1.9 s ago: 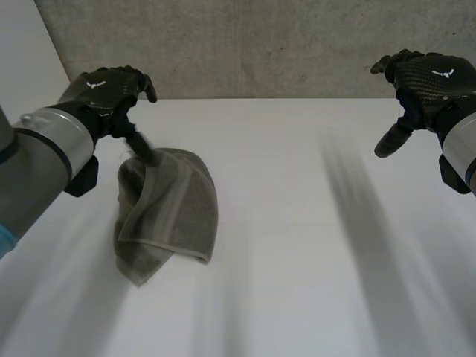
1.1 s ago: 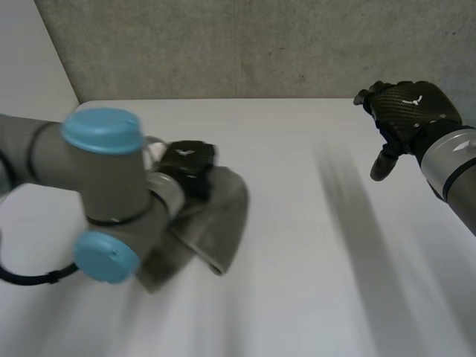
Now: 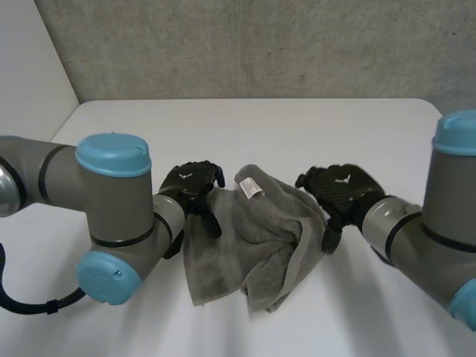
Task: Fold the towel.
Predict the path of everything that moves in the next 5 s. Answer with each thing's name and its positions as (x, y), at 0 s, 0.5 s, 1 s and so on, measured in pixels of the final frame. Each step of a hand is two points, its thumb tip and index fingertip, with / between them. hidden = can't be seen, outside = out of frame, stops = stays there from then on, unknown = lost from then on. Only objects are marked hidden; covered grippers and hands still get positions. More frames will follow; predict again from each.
grey towel: (254, 237) (258, 228) (249, 101) (237, 218) (234, 218) (234, 218) (239, 219) stops
left hand: (216, 234)/(222, 185) (210, 213)/(216, 193) (135, 112)/(139, 97) (158, 256)/(171, 236) (158, 214)/(164, 182) (144, 216)/(148, 175) (143, 222)/(147, 181) (140, 224)/(144, 184) (131, 224)/(135, 190) (126, 225)/(129, 201) (126, 226)/(130, 211)
right hand: (327, 250)/(298, 185) (306, 205)/(290, 180) (327, 93)/(309, 62) (352, 256)/(322, 223) (311, 231)/(275, 193) (275, 233)/(257, 204) (318, 208)/(300, 182) (324, 209)/(310, 185) (325, 211)/(313, 188) stops

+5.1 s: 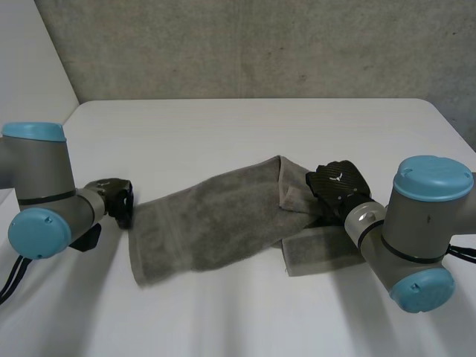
grey towel: (243, 220) (243, 220) (243, 220) (243, 220) (242, 219) (233, 162) (227, 113) (243, 172) (250, 184) stops
left hand: (126, 226)/(130, 213) (130, 234)/(134, 217) (135, 220)/(135, 194) (133, 219)/(135, 199) (130, 211)/(133, 200) (114, 128)/(118, 119) (100, 80)/(107, 71) (121, 210)/(129, 198) (124, 237)/(132, 213) (128, 239)/(137, 198) (139, 255)/(145, 214)
right hand: (325, 212)/(312, 189) (325, 212)/(312, 189) (324, 213)/(311, 192) (323, 215)/(310, 193) (323, 214)/(310, 193) (323, 213)/(310, 192) outside (366, 191)/(347, 180) (388, 229)/(367, 204) (384, 267)/(350, 218) (384, 285)/(352, 241)

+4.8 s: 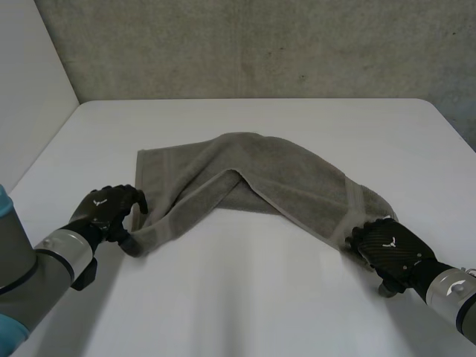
grey towel: (253, 187) (253, 187) (253, 187) (253, 187) (254, 186) (256, 186) (263, 177) (257, 151) (234, 68) (232, 109) (242, 163)
left hand: (138, 253)/(144, 212) (140, 259)/(146, 216) (141, 261)/(148, 218) (141, 261)/(148, 219) (142, 263)/(149, 217) (138, 253)/(146, 233) (111, 177)/(118, 164) (62, 82)/(71, 64) outside (117, 104)/(123, 94) (101, 151)/(107, 141)
right hand: (384, 292)/(350, 245) (383, 274)/(356, 235) (377, 268)/(352, 233) (371, 258)/(350, 229) (394, 242)/(378, 212) (406, 240)/(390, 214) (440, 164)/(430, 143) (473, 126)/(466, 100) outside (358, 113)/(346, 93) (405, 165)/(392, 149)

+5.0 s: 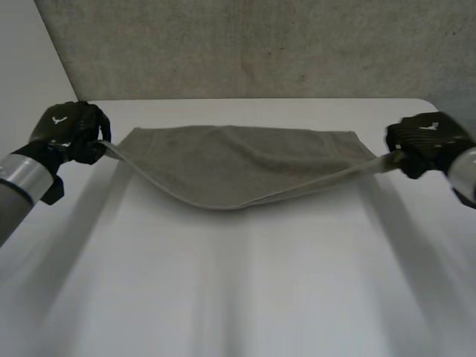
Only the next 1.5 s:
grey towel: (242, 163) (257, 177) (266, 183) (266, 177)
left hand: (101, 151)/(107, 141) (113, 157)/(120, 143) (126, 157)/(134, 141) (138, 147)/(146, 132)
right hand: (405, 165)/(392, 149) (405, 162)/(394, 145) (402, 157)/(392, 138) (392, 149)/(383, 129)

